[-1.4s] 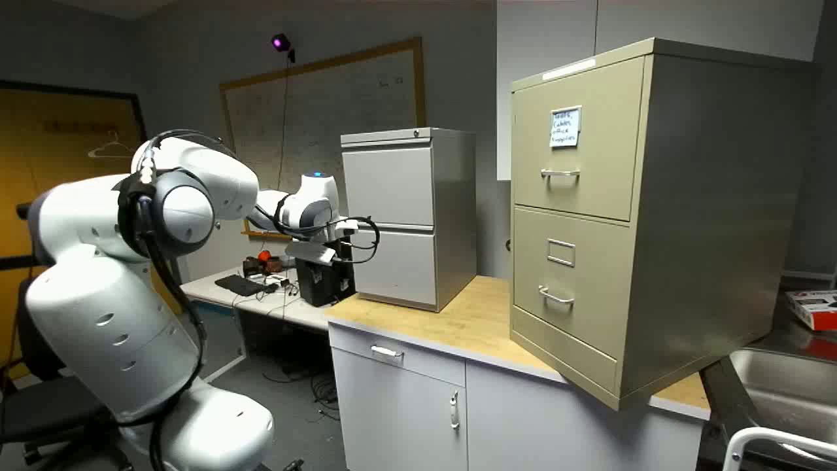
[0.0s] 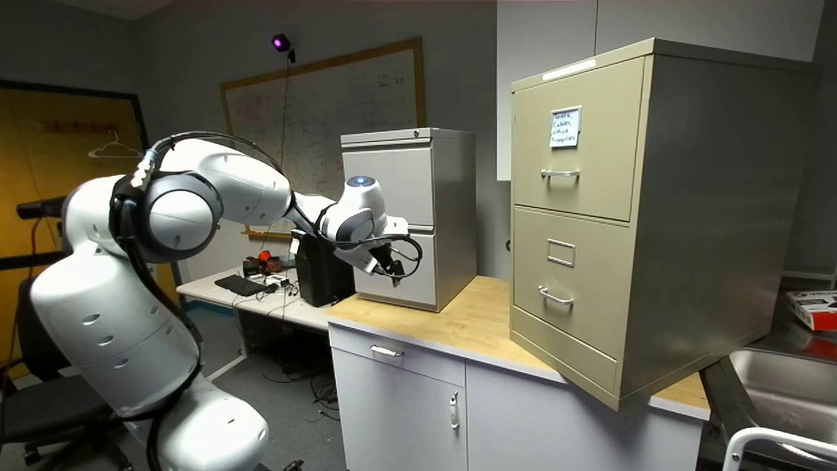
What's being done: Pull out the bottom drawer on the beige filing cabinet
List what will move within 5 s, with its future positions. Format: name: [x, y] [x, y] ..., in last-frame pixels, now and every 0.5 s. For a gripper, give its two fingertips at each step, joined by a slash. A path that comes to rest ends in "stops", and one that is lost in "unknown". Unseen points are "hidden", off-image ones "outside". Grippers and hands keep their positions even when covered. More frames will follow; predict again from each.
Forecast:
gripper: [396, 283]/[375, 271] [438, 293]/[424, 270] [468, 307]/[463, 276] [504, 300]/[504, 264] [528, 296]/[529, 260] [544, 306]/[543, 272] [562, 314]/[560, 281] [563, 314]/[561, 297] [554, 303]/[554, 301] [543, 302]/[542, 300] [528, 306]/[528, 304]

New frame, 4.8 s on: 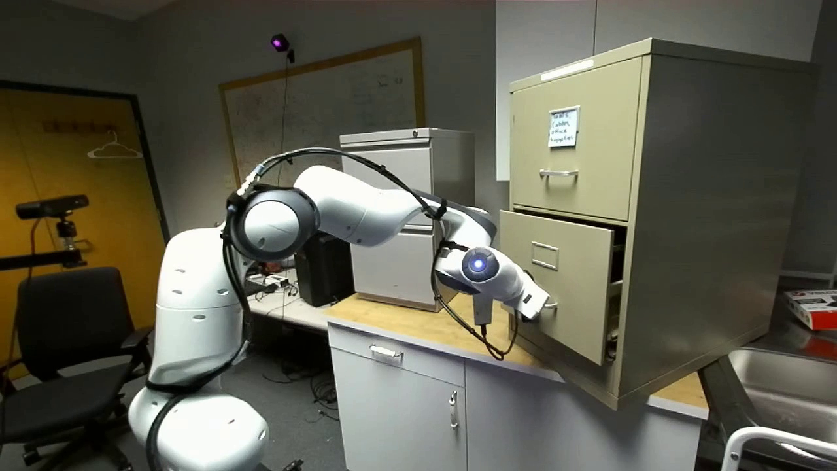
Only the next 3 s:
beige filing cabinet drawer: [558, 284] [550, 289] [542, 292] [535, 296] [528, 299] [522, 303] [517, 306]
gripper: [534, 304]/[534, 302] [519, 309]/[519, 307] [503, 313]/[503, 311] [489, 317]/[489, 315] [478, 320]/[478, 318] [465, 336]/[466, 321] [442, 353]/[449, 319]

